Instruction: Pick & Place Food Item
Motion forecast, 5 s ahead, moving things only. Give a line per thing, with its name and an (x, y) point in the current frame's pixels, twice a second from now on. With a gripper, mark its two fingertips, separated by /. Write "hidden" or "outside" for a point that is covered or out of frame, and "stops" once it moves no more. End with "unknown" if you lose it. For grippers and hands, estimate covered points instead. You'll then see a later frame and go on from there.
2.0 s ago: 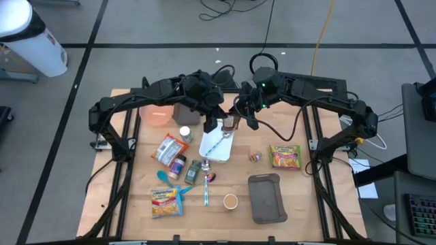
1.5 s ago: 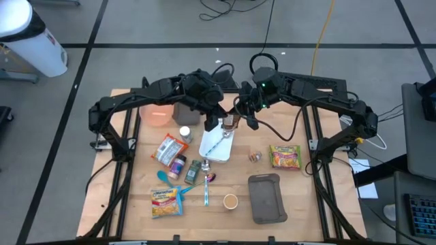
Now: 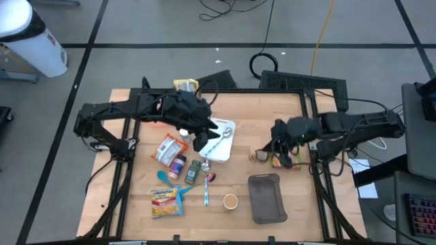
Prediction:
brown spice jar: (264, 156) (267, 168) (270, 179) (267, 182) (263, 180) stops
robot's left gripper: (218, 129)/(220, 137) (215, 146)/(216, 155) (219, 146)/(221, 155) (237, 151)/(241, 159) (246, 159)/(248, 167) (246, 158)/(249, 168) (246, 158)/(249, 168) (246, 158)/(249, 168) (246, 158)/(249, 168) (243, 163)/(245, 171) (192, 152)/(195, 161)
robot's right gripper: (263, 152)/(263, 152) (264, 170)/(264, 170) (265, 178)/(265, 178) (265, 182)/(265, 182) (261, 179)/(261, 179) (258, 177)/(258, 177) (257, 178)/(257, 178) (258, 181)/(258, 180) (257, 183)/(256, 178) (260, 174)/(259, 168) (261, 150)/(260, 145)

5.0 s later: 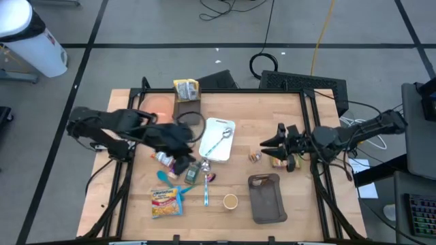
robot's left gripper: (192, 152)/(195, 161) (165, 151)/(170, 159) (161, 156)/(168, 162) (176, 167)/(183, 171) (169, 170)/(176, 173) (157, 176)/(164, 180) (152, 172)/(159, 175) (157, 174)/(163, 175) (157, 169)/(163, 171) (158, 171)/(164, 173) (161, 173)/(162, 173)
robot's right gripper: (261, 150)/(260, 145) (251, 142)/(251, 137) (244, 139)/(243, 133) stops

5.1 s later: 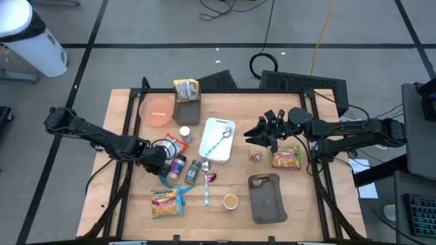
teal plastic spoon: (169, 185) (167, 186) (188, 170) (210, 155) (234, 154) (238, 155) (237, 155) (237, 154) (238, 149) (240, 139) (243, 129)
robot's left gripper: (161, 175)/(162, 175) (162, 171)/(162, 171) (171, 141)/(171, 141) (206, 135)/(206, 135) (236, 133)/(236, 133) (237, 135)/(237, 135) (237, 134)/(237, 134) (237, 134)/(237, 135) (239, 132)/(240, 136) (239, 123)/(241, 130) (223, 96)/(226, 103)
robot's right gripper: (245, 140)/(244, 135) (245, 140)/(244, 135) (246, 142)/(244, 137) (242, 148)/(240, 143) (239, 147)/(237, 142) (238, 141)/(237, 137) (238, 138)/(237, 138) (237, 138)/(237, 137) (237, 137)/(237, 137) (237, 134)/(237, 134) (245, 112)/(245, 112)

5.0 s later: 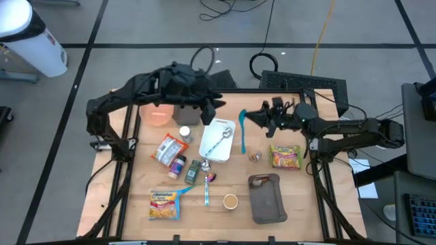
teal plastic spoon: (243, 129) (249, 108) (249, 106) (249, 106) (249, 106) (246, 105) (242, 104) (234, 108) (225, 117) (219, 125) (220, 131)
robot's left gripper: (223, 96)/(226, 103) (233, 101)/(237, 107) (243, 105)/(247, 111) (249, 109)/(253, 115) (250, 109)/(252, 111) (249, 111)/(249, 111) (247, 109)/(247, 109) (216, 112)/(216, 113) (209, 117)/(209, 118) (221, 134)/(221, 134) (222, 139)/(223, 139)
robot's right gripper: (245, 112)/(245, 112) (255, 92)/(255, 92) (255, 91)/(255, 91) (255, 91)/(255, 91) (255, 91)/(255, 91) (255, 91)/(255, 91) (258, 90)/(258, 86) (267, 85)/(266, 79) (267, 91)/(266, 86) (264, 105)/(262, 99) (255, 116)/(253, 111)

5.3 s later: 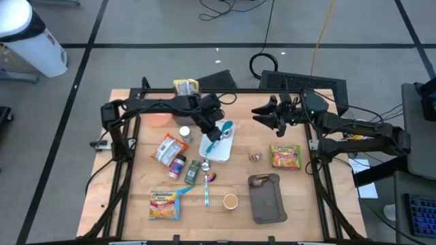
robot's left gripper: (219, 140)/(219, 140) (219, 142)/(219, 142) (218, 143)/(218, 143) (218, 143)/(218, 143) (219, 143)/(219, 143) (218, 145)/(219, 145) (218, 146)/(219, 147) (218, 143)/(220, 146) (229, 132)/(232, 135) (213, 110)/(214, 114) (186, 139)/(186, 143)
robot's right gripper: (253, 116)/(252, 111) (253, 115)/(252, 109) (253, 115)/(252, 109) (253, 115)/(252, 109) (253, 115)/(252, 109) (252, 115)/(252, 109) (252, 116)/(252, 110) (252, 116)/(251, 110) (252, 116)/(251, 110) (252, 116)/(251, 110) (243, 124)/(243, 120)

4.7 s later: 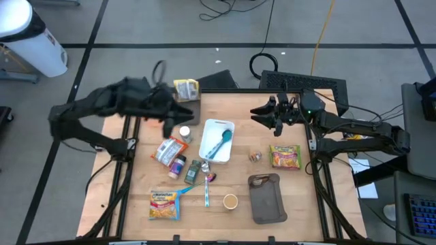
robot's left gripper: (194, 114)/(195, 118) (189, 153)/(189, 156) (203, 170)/(203, 173) (190, 196)/(190, 199) (173, 201)/(174, 204) (180, 192)/(181, 195) (185, 182)/(186, 185) (188, 170)/(190, 173) (181, 147)/(184, 149) (166, 144)/(170, 145) (163, 133)/(166, 134)
robot's right gripper: (251, 116)/(250, 111) (237, 134)/(236, 130) (228, 143)/(226, 140) (228, 142)/(226, 138) (227, 143)/(226, 139) (227, 144)/(226, 140) (227, 142)/(226, 139) (227, 137)/(226, 133) (233, 136)/(230, 134) (239, 125)/(235, 123) (235, 115)/(234, 113)

